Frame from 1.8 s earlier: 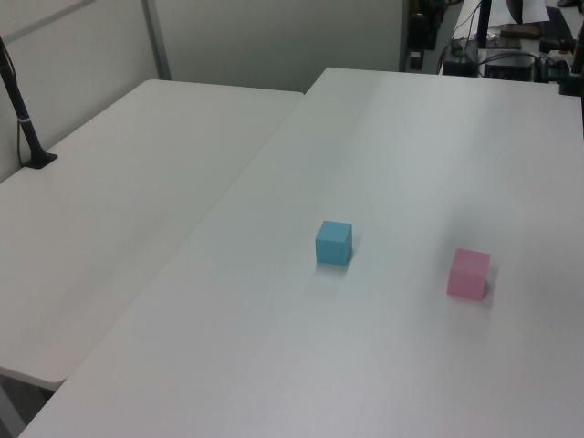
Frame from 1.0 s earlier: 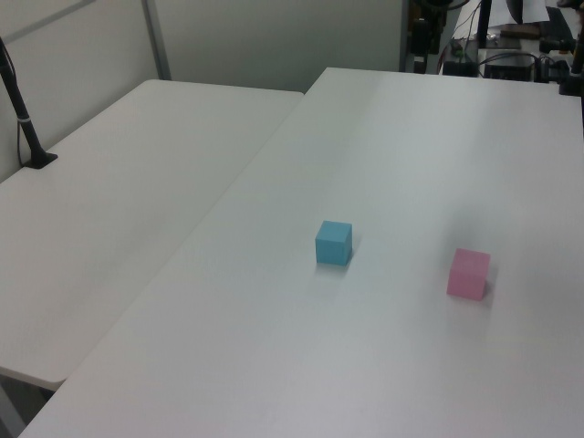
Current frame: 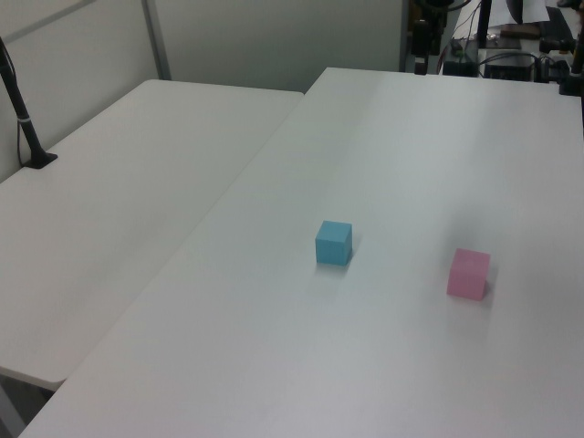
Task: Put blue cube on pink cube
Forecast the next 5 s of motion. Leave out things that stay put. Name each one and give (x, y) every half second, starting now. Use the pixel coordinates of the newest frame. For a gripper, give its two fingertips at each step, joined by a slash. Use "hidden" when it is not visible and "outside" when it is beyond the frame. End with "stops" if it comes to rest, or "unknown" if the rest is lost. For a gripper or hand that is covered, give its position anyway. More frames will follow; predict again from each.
gripper: (434, 57)/(421, 75) (436, 58)/(423, 77) (435, 58)/(423, 77) (435, 58)/(423, 77) (435, 58)/(424, 77) (435, 58)/(424, 77) (435, 58)/(424, 77) (422, 77)/(408, 97) (381, 152)/(369, 175) (364, 178)/(353, 201) (347, 211)/(334, 235)

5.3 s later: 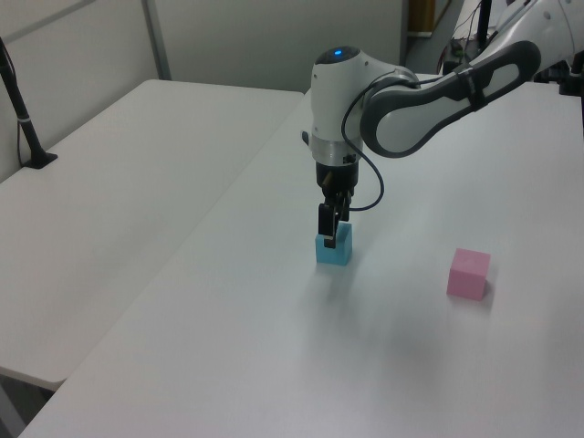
blue cube: (334, 243) (334, 243) (333, 222) (348, 170) (404, 101) (444, 111) (468, 175) (480, 223) (479, 234) (475, 240) (473, 244)
gripper: (344, 222)/(331, 247) (342, 220)/(330, 246) (337, 238)/(330, 256) (349, 171)/(339, 187) (410, 96)/(400, 111) (453, 109)/(444, 122) (471, 177)/(466, 195) (484, 224)/(479, 245) (487, 232)/(480, 252) (481, 237)/(474, 258) (479, 237)/(469, 263)

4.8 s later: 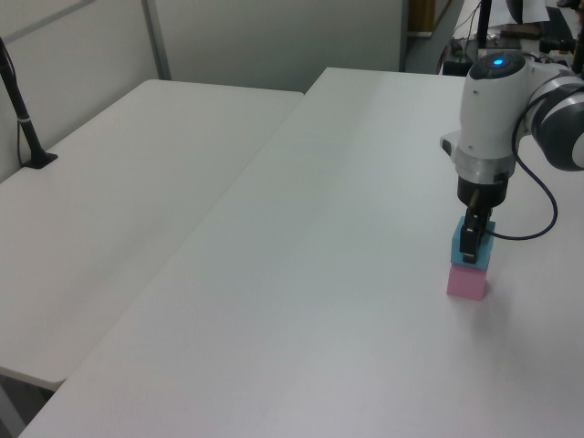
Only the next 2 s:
gripper: (479, 239)/(470, 262) (480, 225)/(466, 255) (459, 126)/(436, 150) (450, 50)/(432, 67) (441, 53)/(429, 72)

